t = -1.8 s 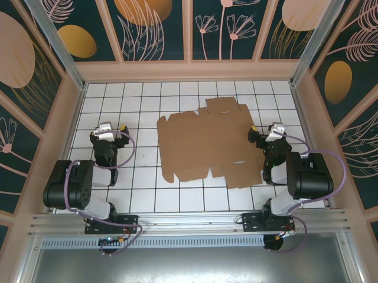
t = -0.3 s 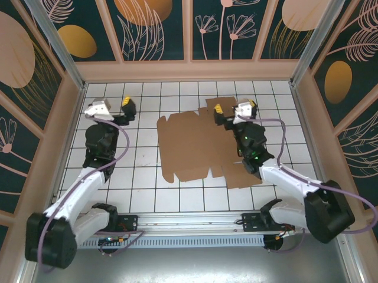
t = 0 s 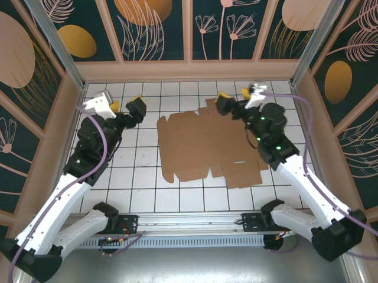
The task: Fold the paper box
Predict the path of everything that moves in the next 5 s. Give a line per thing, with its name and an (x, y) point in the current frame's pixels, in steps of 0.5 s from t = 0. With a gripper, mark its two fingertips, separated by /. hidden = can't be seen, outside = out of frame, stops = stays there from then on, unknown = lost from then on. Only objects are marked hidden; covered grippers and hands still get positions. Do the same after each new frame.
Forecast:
brown cardboard box blank: (210, 143) (210, 143) (210, 143) (189, 139) (178, 137) (177, 138) (177, 139) (179, 139) (180, 139) (180, 137) (178, 131)
robot's left gripper: (119, 101)/(140, 97) (166, 149)/(171, 148) (176, 153)/(177, 153) (161, 148)/(162, 148) (154, 155)/(154, 155) (156, 158)/(156, 158) (158, 157)/(158, 157) (159, 155)/(159, 155) (159, 155)/(159, 155) (159, 149)/(161, 148) (181, 148)/(190, 157)
robot's right gripper: (219, 93)/(240, 90) (216, 132)/(227, 136) (233, 148)/(233, 148) (206, 148)/(206, 148) (203, 137)/(213, 140) (214, 155)/(226, 158) (208, 162)/(219, 164) (211, 167)/(221, 170) (208, 167)/(217, 170) (212, 165)/(213, 166) (211, 159)/(212, 160)

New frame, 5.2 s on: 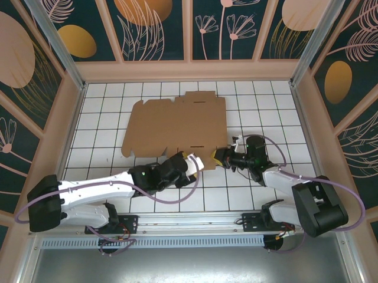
brown cardboard box blank: (177, 129) (176, 127) (178, 125) (181, 119) (204, 100) (227, 99) (208, 137) (211, 146) (210, 150) (208, 153) (206, 156)
robot's left gripper: (187, 157)/(195, 171) (186, 156)/(191, 169) (190, 155)/(190, 156) (189, 153)/(189, 153) (197, 117)/(197, 117) (162, 109)/(162, 109) (161, 141)/(161, 141) (163, 145)/(163, 145) (161, 140)/(161, 140) (159, 142)/(159, 142) (160, 139)/(163, 138)
robot's right gripper: (211, 156)/(212, 157) (210, 152)/(211, 153) (210, 149)/(211, 151) (210, 143)/(213, 151) (249, 86)/(259, 93) (239, 90)/(252, 96) (212, 131)/(223, 134) (206, 150)/(216, 150) (203, 140)/(214, 140) (207, 149)/(216, 150) (204, 150)/(210, 150)

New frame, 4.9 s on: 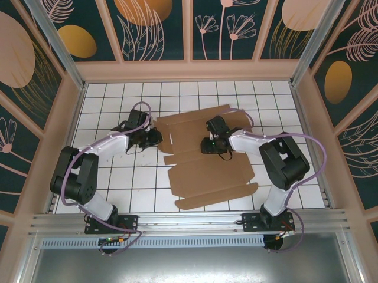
brown cardboard box blank: (206, 156) (206, 156) (207, 156) (206, 156) (205, 156) (202, 155) (200, 155) stops
robot's left gripper: (159, 140)/(161, 139) (168, 134)/(172, 132) (173, 133)/(177, 130) (175, 134)/(179, 131) (169, 132)/(174, 129) (141, 128)/(146, 125) (134, 146)/(137, 143) (147, 141)/(152, 137) (148, 136)/(153, 132) (153, 134)/(158, 130) (154, 135)/(161, 130)
robot's right gripper: (204, 150)/(211, 150) (203, 149)/(209, 149) (202, 149)/(208, 149) (202, 149)/(208, 149) (202, 149)/(208, 149) (201, 149)/(207, 149) (201, 149)/(206, 148) (200, 148)/(205, 148) stops

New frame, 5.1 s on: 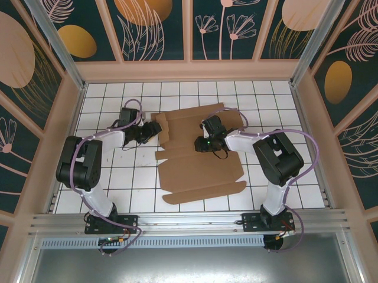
brown cardboard box blank: (199, 153) (194, 155) (190, 155) stops
robot's left gripper: (154, 135)/(161, 130) (153, 137)/(159, 132) (161, 110)/(167, 108) (170, 142)/(174, 141) (172, 137)/(174, 136) stops
robot's right gripper: (197, 148)/(203, 147) (197, 148)/(202, 147) (190, 151)/(195, 152) (225, 121)/(236, 125) (229, 128)/(239, 132) (229, 128)/(234, 130) (229, 127)/(230, 127) (215, 123)/(217, 123) (202, 126)/(212, 126) (215, 123)/(220, 124) (221, 126)/(225, 128)

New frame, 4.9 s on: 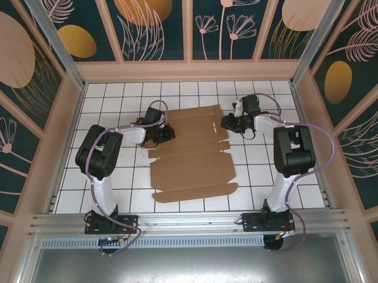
brown cardboard box blank: (189, 153) (189, 153) (187, 153) (186, 152) (185, 151) (182, 148) (178, 144) (175, 142) (175, 141) stops
robot's left gripper: (172, 136)/(174, 136) (171, 136)/(173, 136) (171, 136)/(173, 135) (170, 136)/(172, 135) (168, 135)/(171, 134) (171, 128)/(173, 127) (180, 127)/(183, 127) (177, 117)/(180, 116) (176, 134)/(177, 133) stops
robot's right gripper: (221, 125)/(225, 126) (220, 128)/(230, 131) (217, 131)/(224, 134) (210, 131)/(216, 131) (224, 115)/(234, 117) (211, 152)/(211, 152) (181, 164)/(181, 164) (199, 120)/(205, 120) (217, 135)/(229, 140) (213, 136)/(220, 141) (210, 135)/(213, 135)

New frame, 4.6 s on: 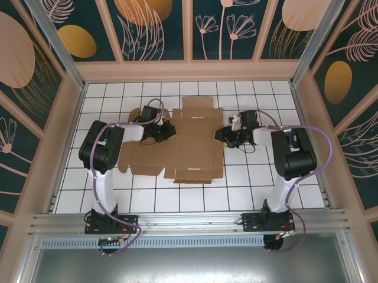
brown cardboard box blank: (174, 141) (172, 141) (170, 141) (175, 140) (174, 138) (164, 138) (155, 140) (156, 140) (160, 139) (159, 138) (151, 137)
robot's left gripper: (176, 134)/(176, 133) (174, 133)/(175, 132) (174, 133)/(174, 132) (176, 133)/(176, 133) (176, 134)/(176, 133) (176, 134)/(176, 134) (175, 134)/(175, 134) (176, 135)/(176, 135) (177, 134)/(177, 133) (165, 119)/(168, 114) (171, 101)/(173, 96)
robot's right gripper: (214, 138)/(218, 141) (209, 135)/(212, 135) (207, 136)/(211, 134) (213, 129)/(215, 129) (206, 121)/(209, 122) (183, 117)/(188, 119) (165, 119)/(174, 121) (166, 118)/(179, 119) (173, 125)/(185, 123) (181, 124)/(192, 119) (182, 123)/(191, 119)

